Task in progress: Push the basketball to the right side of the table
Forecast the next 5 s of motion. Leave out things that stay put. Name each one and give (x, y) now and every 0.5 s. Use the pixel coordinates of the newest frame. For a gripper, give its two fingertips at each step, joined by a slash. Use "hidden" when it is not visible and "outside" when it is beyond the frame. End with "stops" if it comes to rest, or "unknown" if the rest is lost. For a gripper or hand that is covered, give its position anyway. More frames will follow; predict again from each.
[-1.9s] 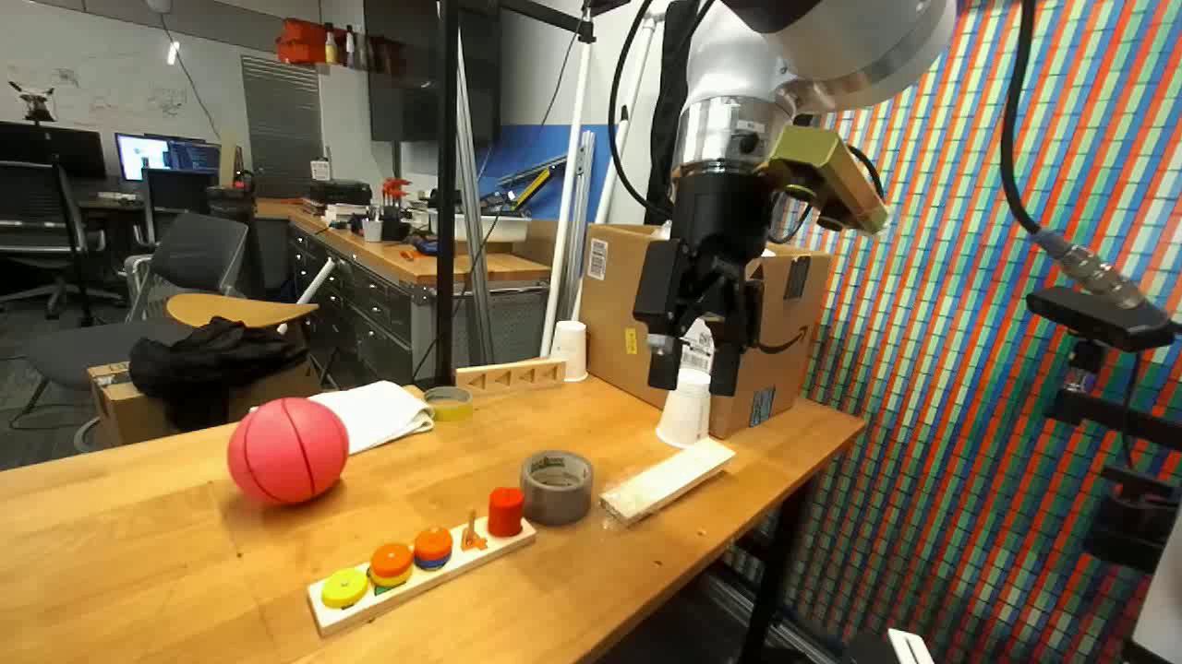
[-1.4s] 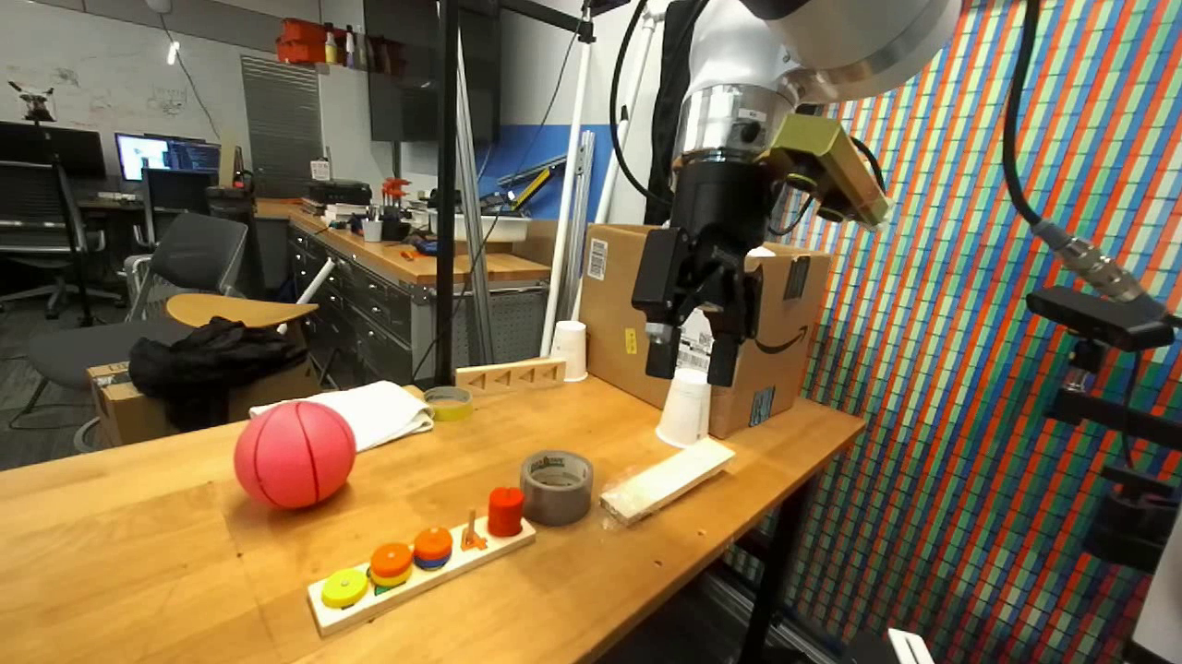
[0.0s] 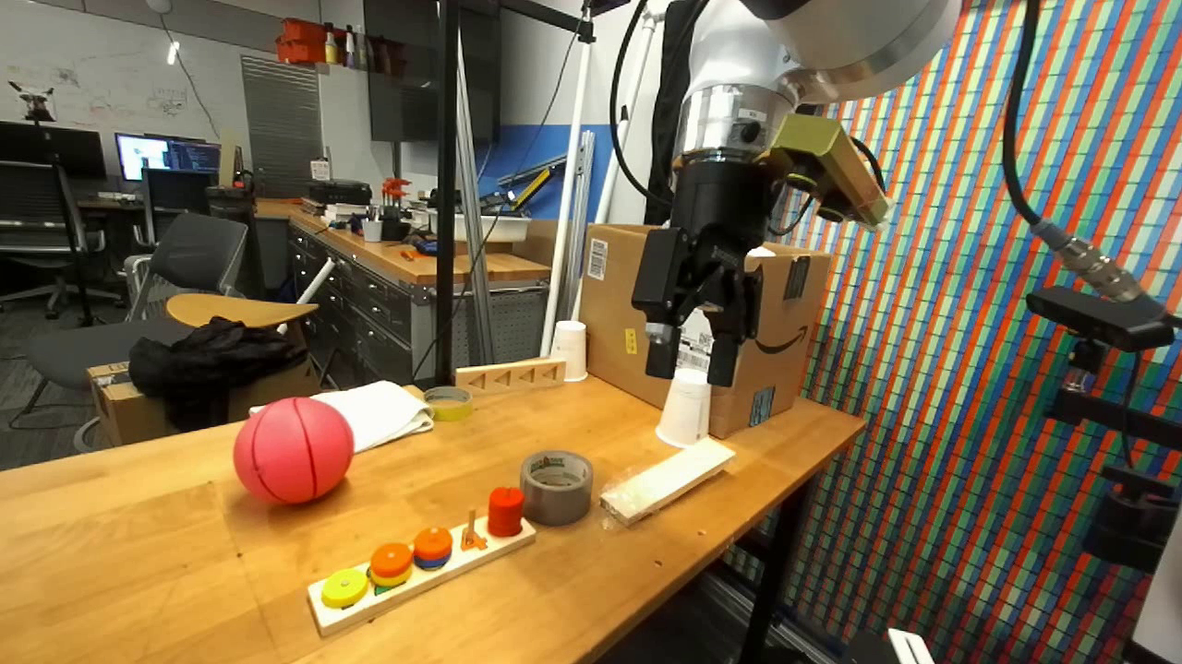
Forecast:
gripper: (720, 384)/(665, 379) (720, 384)/(665, 379) (720, 384)/(665, 379) (720, 384)/(666, 379) (663, 379)/(606, 388) (500, 369)/(415, 405) (313, 355)/(188, 403) (168, 377)/(13, 431) (156, 392)/(13, 437) (192, 416)/(66, 454) (169, 448)/(36, 486)

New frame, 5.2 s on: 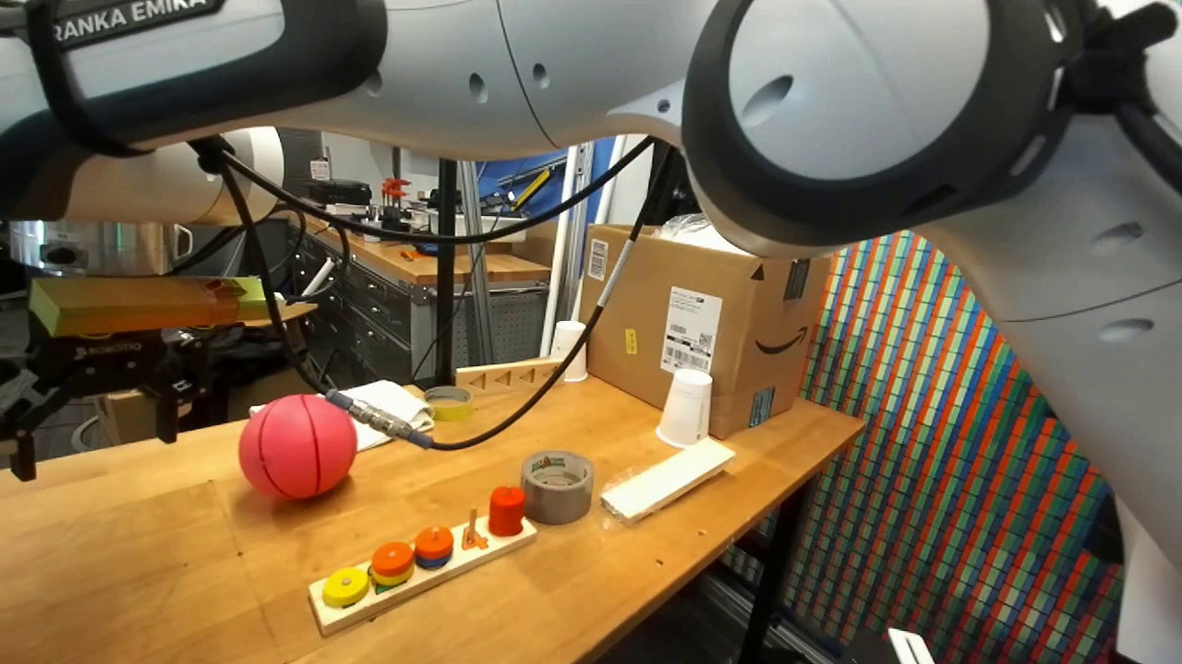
pink basketball: (297, 446) (301, 445) (353, 426) (416, 423) (429, 448) (403, 470) (393, 453) (399, 448) (415, 456) (441, 469) (457, 452)
gripper: (165, 440)/(34, 475) (217, 440)/(108, 472) (332, 386)/(253, 406) (469, 257)/(411, 274) (439, 247)/(365, 261) (351, 390)/(229, 435) (277, 536)/(98, 651) (214, 538)/(19, 660) (194, 504)/(23, 590) (244, 491)/(118, 548) (367, 478)/(282, 518)

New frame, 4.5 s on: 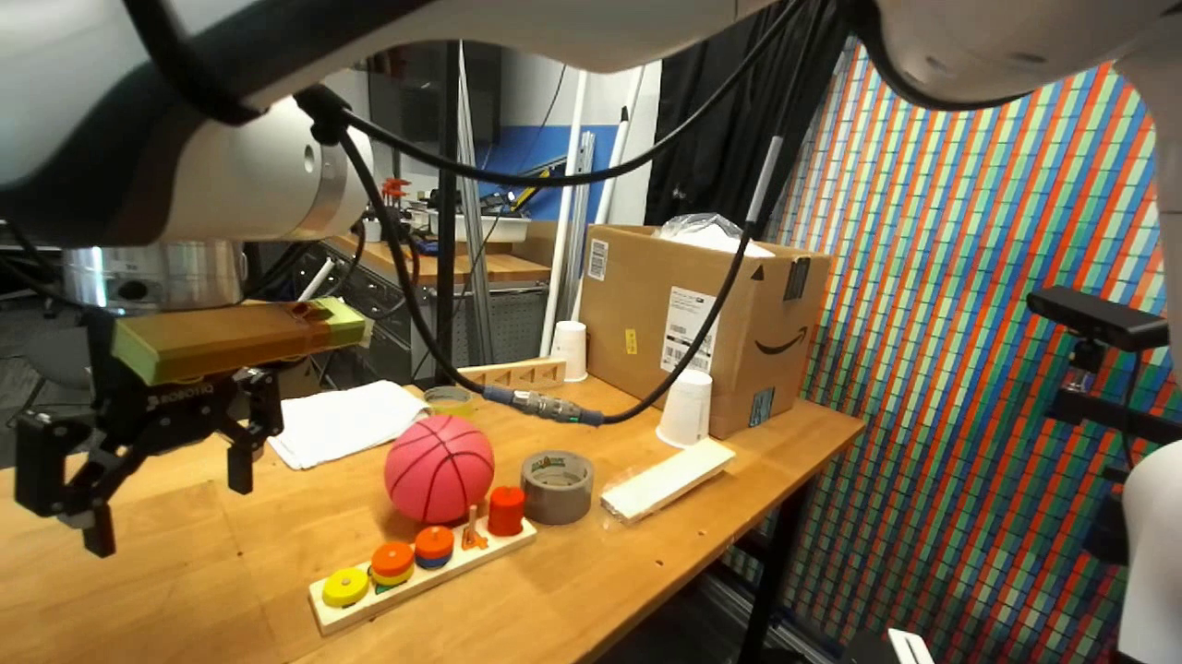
pink basketball: (440, 470) (456, 453) (472, 435) (486, 418) (456, 408) (409, 418) (363, 428) (355, 430) (380, 421) (404, 415) (408, 414)
gripper: (235, 490)/(105, 548) (360, 481)/(273, 521) (435, 405)/(373, 438) (508, 301)/(460, 333) (442, 400)/(370, 445) (375, 468)/(274, 540) (352, 488)/(240, 567) (314, 483)/(190, 562) (223, 499)/(71, 585) (195, 477)/(54, 550) (221, 443)/(109, 496)

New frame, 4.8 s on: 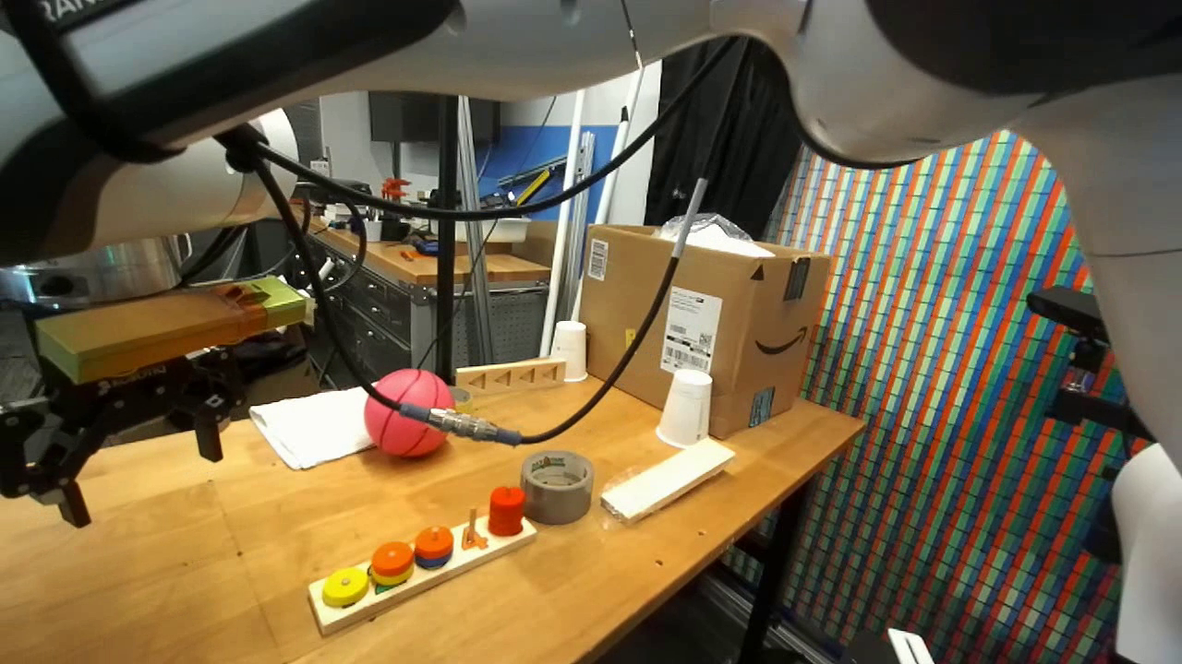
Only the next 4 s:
pink basketball: (410, 413) (404, 415) (398, 417) (408, 415) (480, 395) (553, 375) (573, 370) (566, 371) (552, 373)
gripper: (209, 458)/(87, 518) (237, 426)/(136, 472) (290, 427)/(207, 467) (381, 408)/(315, 437) (536, 343)/(485, 365) (604, 295)/(552, 320) (596, 315)/(537, 350) (573, 362)/(508, 406) unknown

